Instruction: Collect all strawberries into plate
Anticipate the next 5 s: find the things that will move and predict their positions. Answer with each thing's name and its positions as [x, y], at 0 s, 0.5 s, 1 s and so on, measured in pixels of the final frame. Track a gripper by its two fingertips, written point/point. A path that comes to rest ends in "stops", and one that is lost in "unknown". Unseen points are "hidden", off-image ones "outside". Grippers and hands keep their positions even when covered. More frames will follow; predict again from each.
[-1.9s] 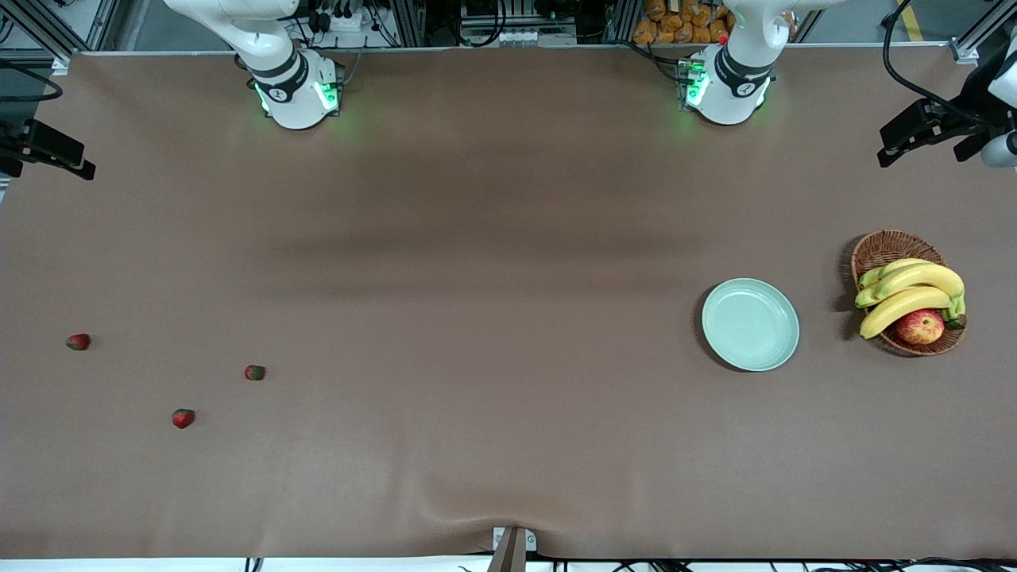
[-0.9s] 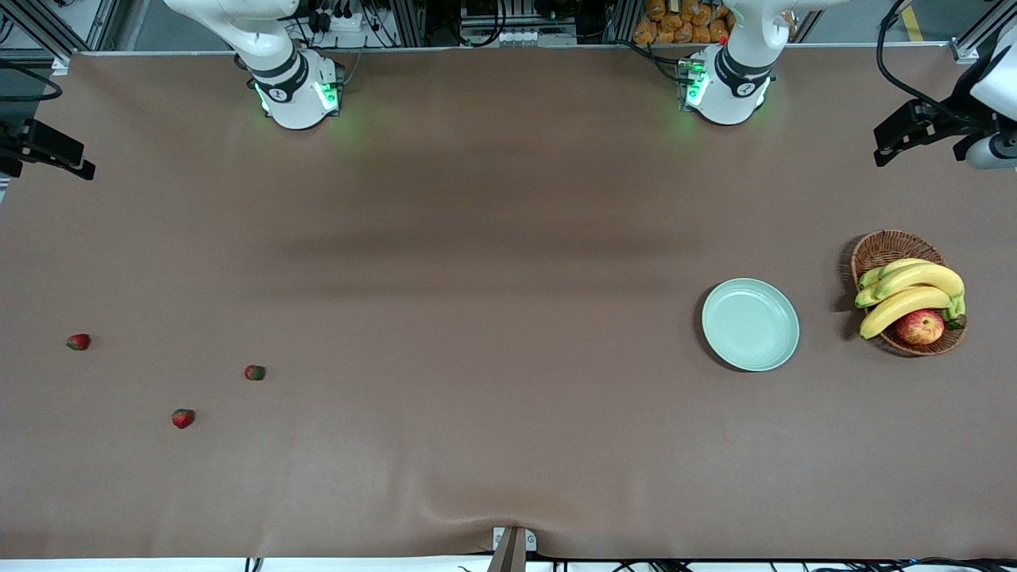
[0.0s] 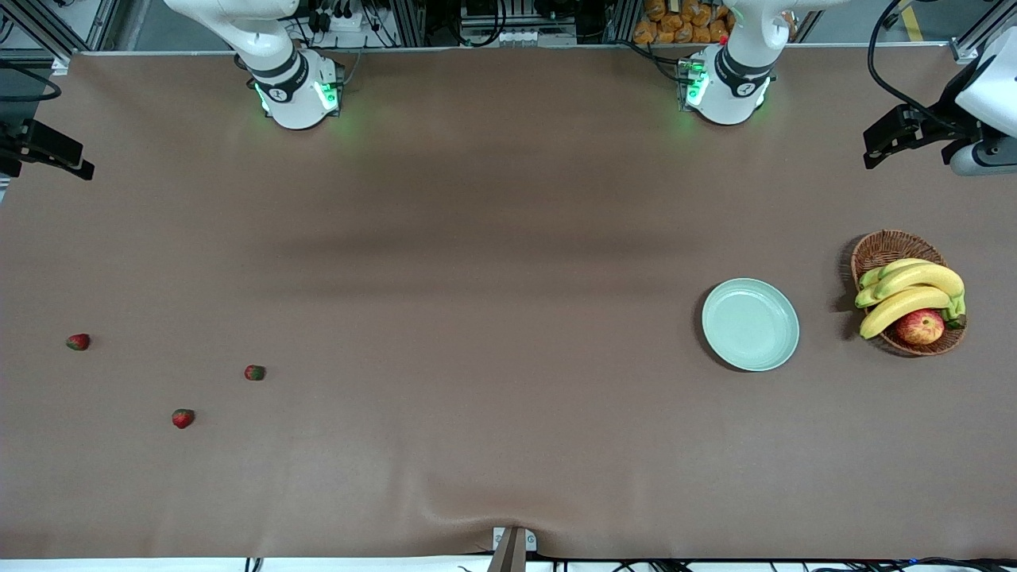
robot's right gripper: [23, 171]/[90, 173] [24, 171]/[91, 174] [63, 218]/[123, 220] [123, 292]/[175, 292] [165, 337]/[213, 328] [207, 378]/[249, 354] [225, 380]/[263, 355] [234, 378]/[270, 354] [240, 375]/[272, 356] [246, 372]/[258, 364] [266, 364]/[279, 355]

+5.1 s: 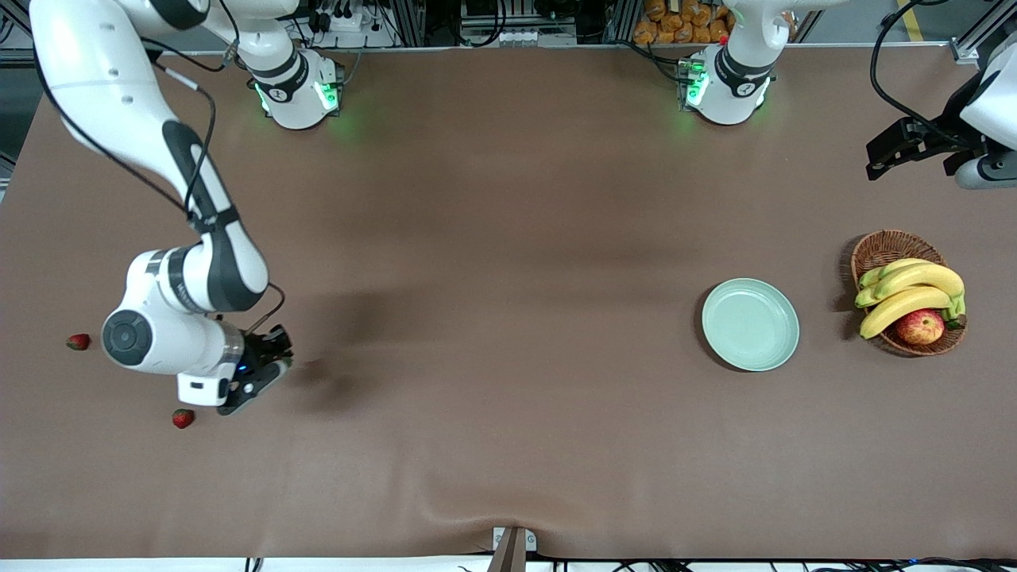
robot's left gripper: [871, 176]/[942, 170] [864, 182]/[934, 177] [864, 183]/[933, 178] [864, 184]/[934, 179] [862, 189]/[932, 184] [862, 189]/[932, 185] [830, 216]/[897, 214] [691, 268]/[745, 255] [588, 303]/[620, 270] [556, 306]/[574, 269] [556, 311]/[567, 273]
robot's right gripper: [274, 362]/[286, 352] [364, 338]/[377, 328] [445, 310]/[459, 304] [525, 293]/[539, 289] [546, 299]/[560, 296] [550, 301]/[568, 297] [517, 312]/[560, 306] [401, 327]/[449, 322] [222, 328]/[271, 326] [73, 318]/[120, 328] [33, 326]/[73, 339]

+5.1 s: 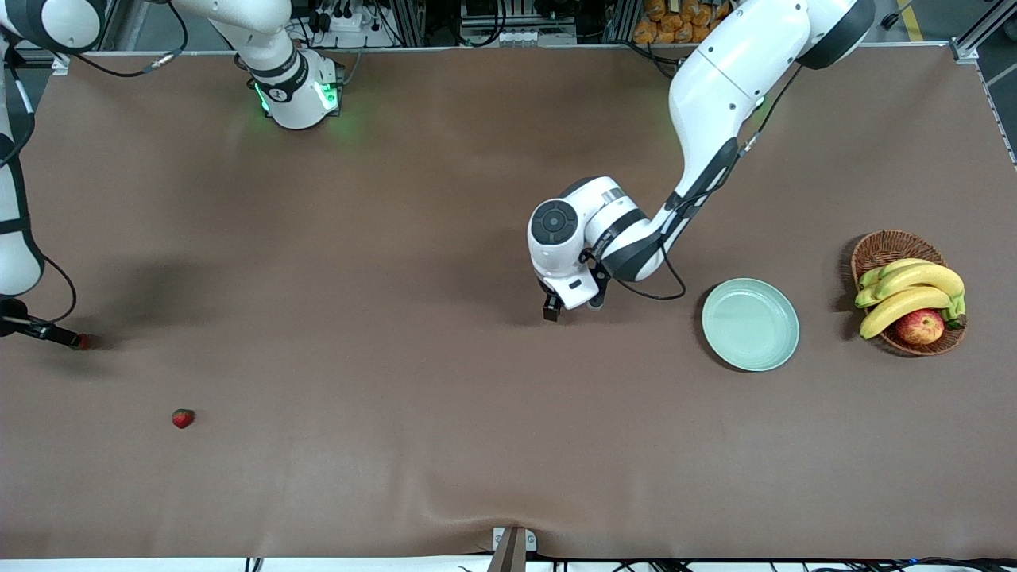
dark red strawberry: hidden hidden hidden hidden [728, 298] [777, 303] [771, 310] [765, 318] stops
red strawberry: [78, 342] [78, 342] hidden hidden hidden [89, 348] [128, 356] [167, 365] [254, 359] hidden hidden
robot's left gripper: [555, 312]/[564, 274] [556, 311]/[561, 281] [567, 318]/[570, 305] [632, 318]/[636, 304] [735, 308]/[744, 295] [768, 314]/[778, 302] [771, 327]/[790, 310] [768, 330]/[807, 304] [757, 279]/[804, 250] [758, 256]/[815, 240] [844, 245]/[911, 240]
robot's right gripper: [38, 327]/[76, 340] [48, 331]/[84, 344] [58, 330]/[93, 343] [62, 331]/[96, 342] [76, 337]/[90, 340] [76, 342]/[89, 344] [61, 346]/[76, 346] [162, 363]/[178, 358] [312, 347]/[325, 336] [440, 317]/[450, 304] [529, 296]/[537, 284]

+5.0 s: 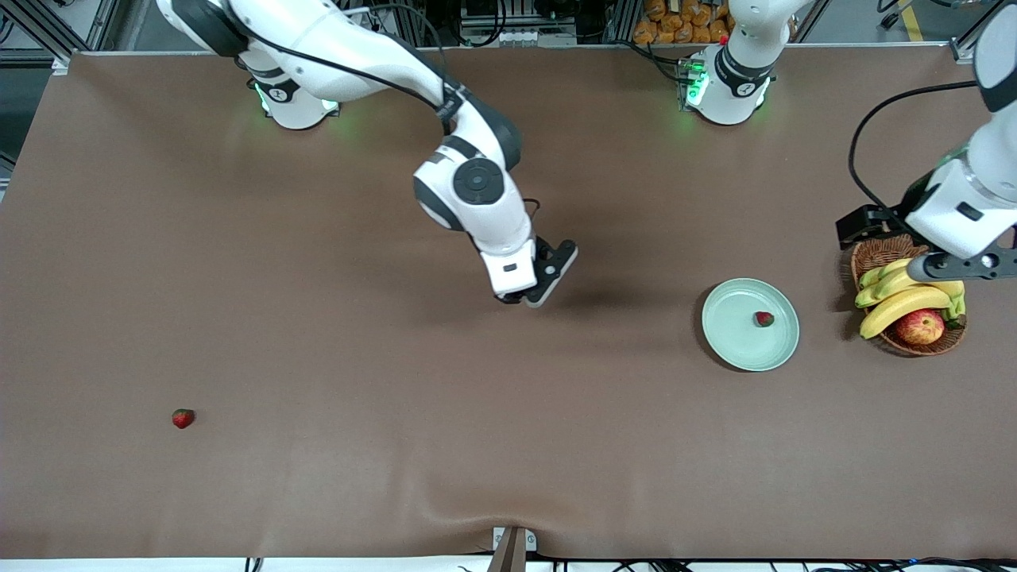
robot's left gripper: [844, 245]/[910, 240] [836, 248]/[901, 245] [803, 265]/[861, 263] [746, 279]/[799, 280] [640, 285]/[685, 277] [585, 295]/[620, 272] [562, 302]/[588, 272] [564, 298]/[585, 271] [565, 297]/[580, 275] [566, 290]/[574, 279] [626, 314]/[635, 303]
robot's right gripper: [528, 296]/[536, 284] [552, 286]/[561, 276] [555, 291]/[570, 275] [522, 314]/[553, 286] [401, 359]/[446, 336] [240, 382]/[292, 374] [157, 383]/[206, 385] [120, 407]/[168, 411] [132, 416]/[174, 428] [158, 414]/[195, 429] [165, 413]/[200, 427]

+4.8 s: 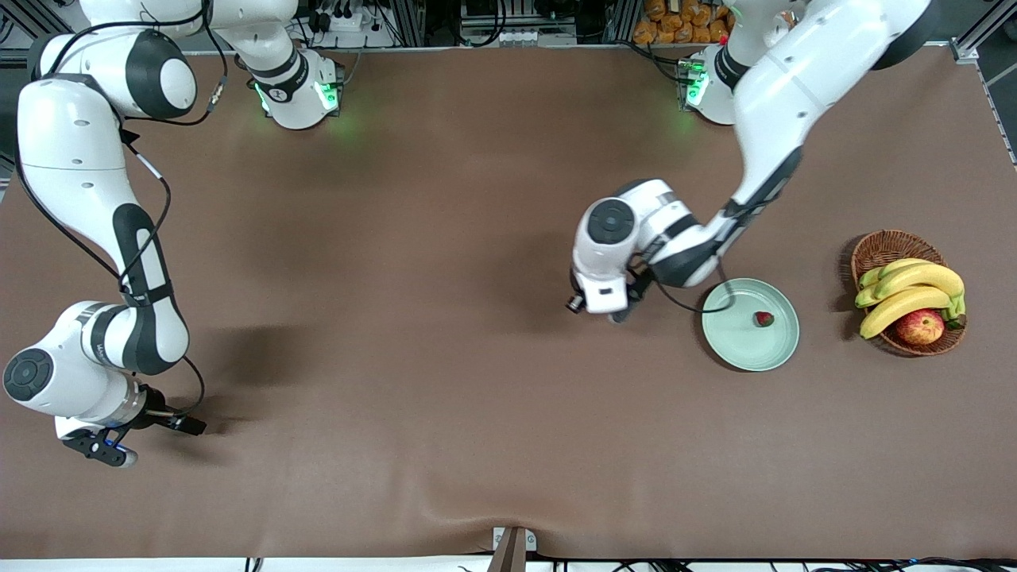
red strawberry: hidden hidden hidden hidden hidden hidden hidden [588, 280] [572, 298] [559, 308] [559, 307]
robot's left gripper: [584, 304]/[592, 294] [687, 313]/[697, 303] [739, 315]/[752, 306] [737, 327]/[769, 304] [741, 321]/[780, 293] [739, 316]/[779, 286] [719, 305]/[760, 276] [710, 297]/[751, 269] [699, 290]/[740, 264] [673, 280]/[714, 256] [640, 284]/[678, 259]
robot's right gripper: [164, 413]/[199, 428] [167, 413]/[200, 427] [178, 417]/[195, 425] [194, 423]/[206, 428] [283, 427]/[297, 429] [446, 383]/[461, 382] [565, 306]/[579, 302] [580, 282]/[593, 275] [564, 300]/[579, 294] [537, 312]/[577, 298] [438, 332]/[486, 326]

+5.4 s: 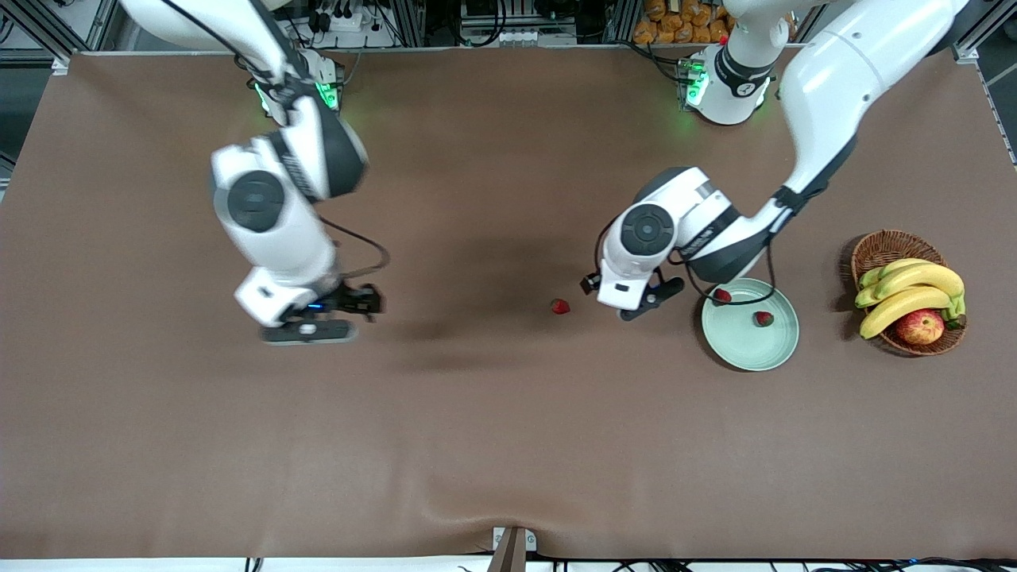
robot's left gripper: [598, 286]/[634, 264] [569, 298]/[601, 273] [548, 310]/[571, 278] [552, 316]/[570, 282] [552, 316]/[567, 284] [557, 314]/[563, 301] [580, 320]/[586, 308] [644, 313]/[652, 300] [681, 309]/[690, 297] [691, 309]/[701, 297] [714, 307]/[726, 297]
robot's right gripper: [320, 321]/[371, 318] [156, 288]/[215, 284] [97, 221]/[158, 217] [63, 190]/[129, 186] [61, 186]/[127, 182] [56, 193]/[122, 189] stops

